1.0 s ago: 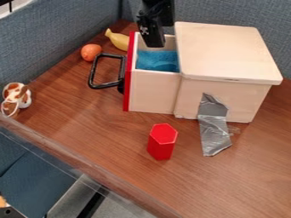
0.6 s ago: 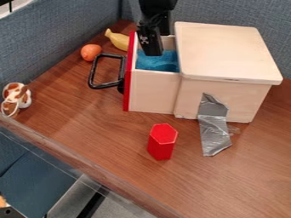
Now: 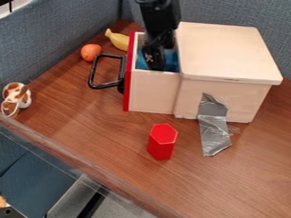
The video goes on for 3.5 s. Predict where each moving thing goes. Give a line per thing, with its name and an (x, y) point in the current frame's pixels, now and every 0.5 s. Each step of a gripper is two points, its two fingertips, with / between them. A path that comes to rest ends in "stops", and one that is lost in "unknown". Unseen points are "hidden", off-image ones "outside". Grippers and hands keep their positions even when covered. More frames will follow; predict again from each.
blue arch block: (165, 69) (165, 69) (165, 69) hidden hidden (165, 58) (153, 58) (153, 58)
black robot gripper: (157, 70)/(169, 48) (158, 79)/(168, 59) (162, 79)/(168, 65) (170, 78)/(174, 68) (170, 70)/(175, 61) (169, 61)/(175, 53) (186, 55)/(188, 50) (178, 52)/(181, 47)

